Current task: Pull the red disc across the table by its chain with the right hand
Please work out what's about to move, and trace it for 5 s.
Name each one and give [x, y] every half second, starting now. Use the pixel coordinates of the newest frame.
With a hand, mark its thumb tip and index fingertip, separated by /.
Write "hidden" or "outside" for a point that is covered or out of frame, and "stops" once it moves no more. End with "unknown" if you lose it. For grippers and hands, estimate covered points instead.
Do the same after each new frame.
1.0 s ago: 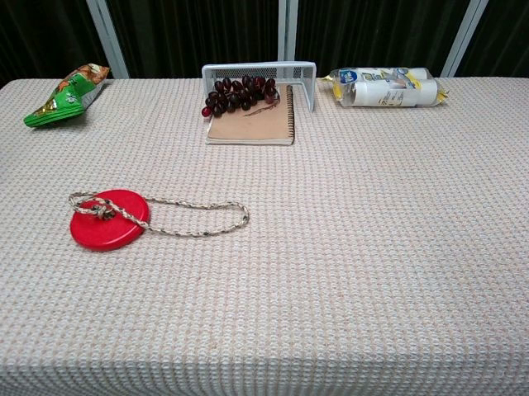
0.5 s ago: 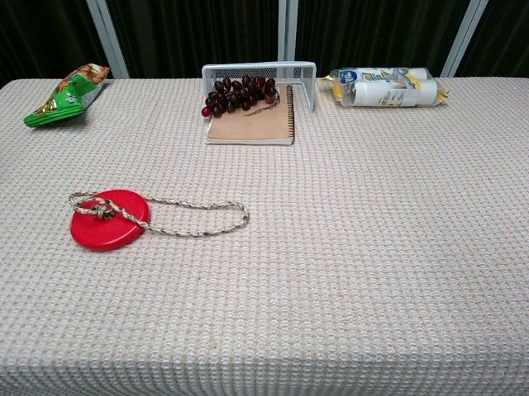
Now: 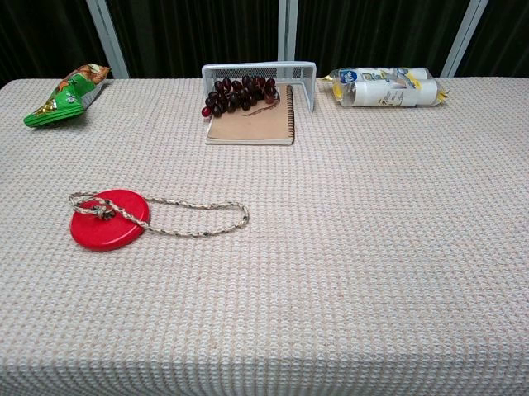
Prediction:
red disc with rope loop: [110, 219] [110, 219] [110, 219] [110, 219] [110, 219] [113, 218] [120, 217] [221, 201] [390, 187] [488, 189] [491, 190]
robot hand: outside [326, 194]/[275, 131] [297, 217]/[256, 169] [270, 242]/[239, 207] [268, 251]/[246, 224] [278, 238]/[286, 233] [317, 192]/[336, 191] outside outside outside outside

